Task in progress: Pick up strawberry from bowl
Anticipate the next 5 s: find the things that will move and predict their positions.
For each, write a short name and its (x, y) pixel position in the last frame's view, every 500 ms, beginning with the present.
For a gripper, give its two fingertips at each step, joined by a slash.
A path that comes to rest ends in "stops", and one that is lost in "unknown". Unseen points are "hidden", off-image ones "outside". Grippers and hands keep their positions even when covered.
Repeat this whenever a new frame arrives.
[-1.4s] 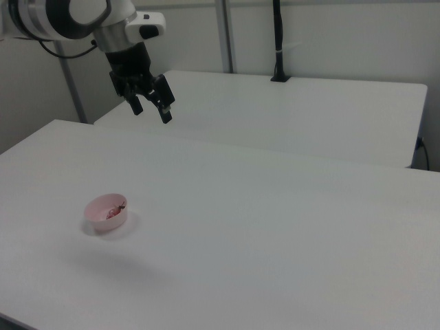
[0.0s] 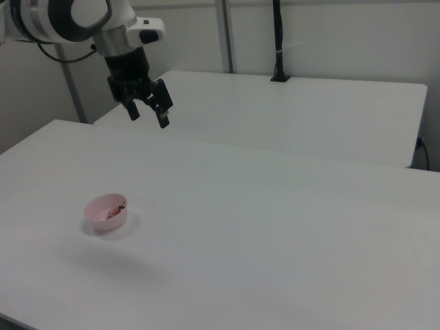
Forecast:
red strawberry: (114, 213) (114, 213) (114, 213) (114, 213) (114, 213) (114, 213) (114, 213) (110, 213) (105, 214) (113, 207) (126, 196)
gripper: (165, 125)/(138, 119) (150, 153)/(118, 151) (126, 187)/(98, 187) (121, 197)/(97, 198) (125, 192)/(105, 189) (125, 201)/(106, 199) (121, 207)/(104, 205) (120, 212)/(103, 210) (121, 217)/(108, 216) (119, 217)/(112, 216) (120, 195)/(114, 195)

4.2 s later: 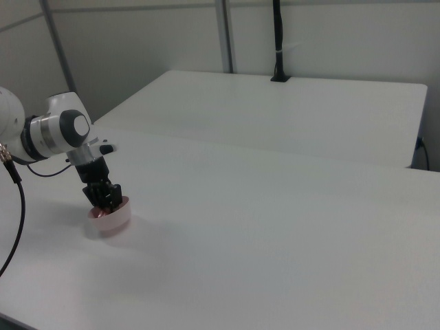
red strawberry: (104, 214) (117, 204) (130, 193) (150, 191) (185, 203) (197, 205) (210, 206) (218, 207) stops
gripper: (119, 219)/(111, 218) (120, 211)/(113, 210) (125, 191)/(118, 190) (165, 193)/(158, 192) (198, 206)/(190, 205) (217, 206)/(209, 204) (227, 203)/(211, 198) (231, 193)/(209, 186) (199, 157)/(179, 150) (162, 137)/(143, 128) (162, 137)/(137, 129)

